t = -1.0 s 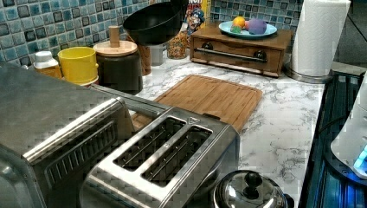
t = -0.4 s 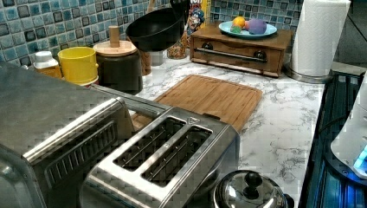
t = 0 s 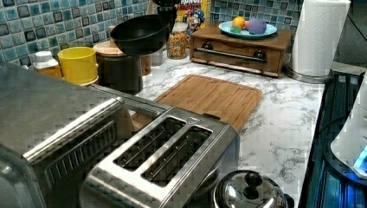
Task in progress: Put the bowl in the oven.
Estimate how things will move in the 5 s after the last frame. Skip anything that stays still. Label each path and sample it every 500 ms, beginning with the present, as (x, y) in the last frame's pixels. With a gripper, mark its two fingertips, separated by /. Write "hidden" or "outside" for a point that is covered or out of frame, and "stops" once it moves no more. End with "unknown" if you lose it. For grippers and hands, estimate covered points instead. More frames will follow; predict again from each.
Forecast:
black bowl: (140, 36) (134, 49) (119, 65) (99, 80) (83, 89) hidden hidden hidden hidden hidden hidden
black robot gripper: (165, 28)/(170, 29) (158, 43)/(162, 44) (143, 60)/(147, 61) (124, 80)/(129, 81) (107, 93)/(112, 93) (92, 107)/(97, 107) (90, 113)/(95, 113) (84, 117)/(89, 118) (73, 117)/(87, 119) (63, 106)/(87, 110) (66, 92)/(90, 96)

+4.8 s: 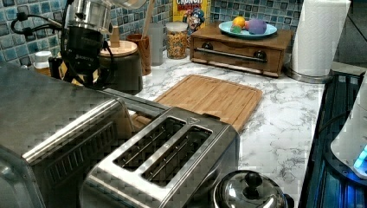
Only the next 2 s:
black robot gripper: (62, 100)/(87, 105) (71, 80)/(94, 83) (76, 60)/(96, 62) (77, 62)/(96, 64) (77, 64)/(96, 65)

